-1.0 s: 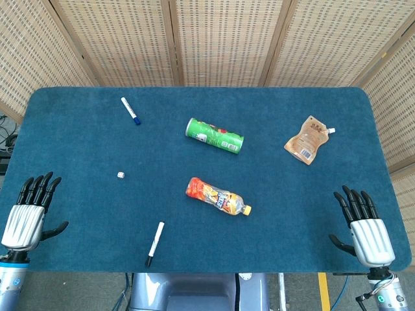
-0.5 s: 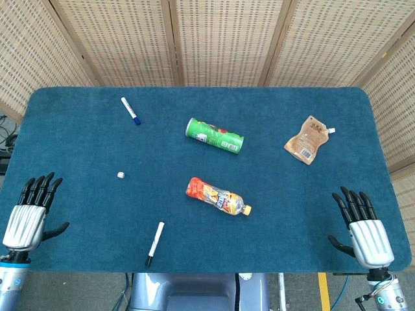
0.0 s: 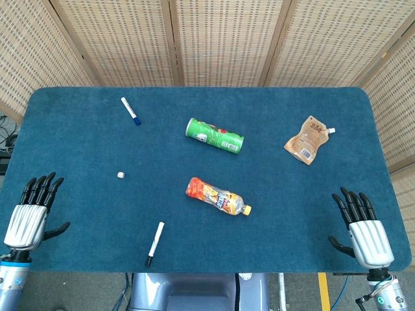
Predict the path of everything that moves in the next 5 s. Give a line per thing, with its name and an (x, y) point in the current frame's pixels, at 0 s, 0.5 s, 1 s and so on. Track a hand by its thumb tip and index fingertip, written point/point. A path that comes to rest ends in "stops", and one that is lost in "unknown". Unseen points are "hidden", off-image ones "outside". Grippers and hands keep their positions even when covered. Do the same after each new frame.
left robot hand: (69, 224)/(63, 179) (68, 214)/(63, 170) (71, 190)/(71, 159) (82, 178)/(84, 159) (96, 178)/(99, 162) (105, 180)/(108, 165) (110, 178)/(112, 165) (116, 179)/(118, 168) (119, 178)/(121, 169) stops

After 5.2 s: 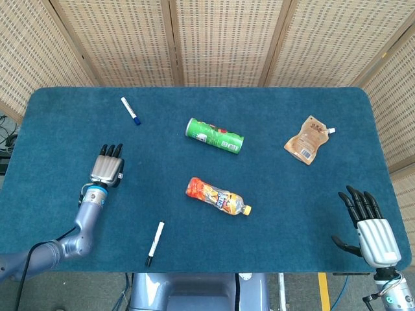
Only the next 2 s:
small white die: (120, 176) (124, 168) (140, 162) (145, 168) (142, 176)
left robot hand: (120, 179)/(121, 172) (123, 172)/(125, 164) (138, 165)/(140, 157) (139, 165)/(142, 151) (136, 166)/(141, 143)

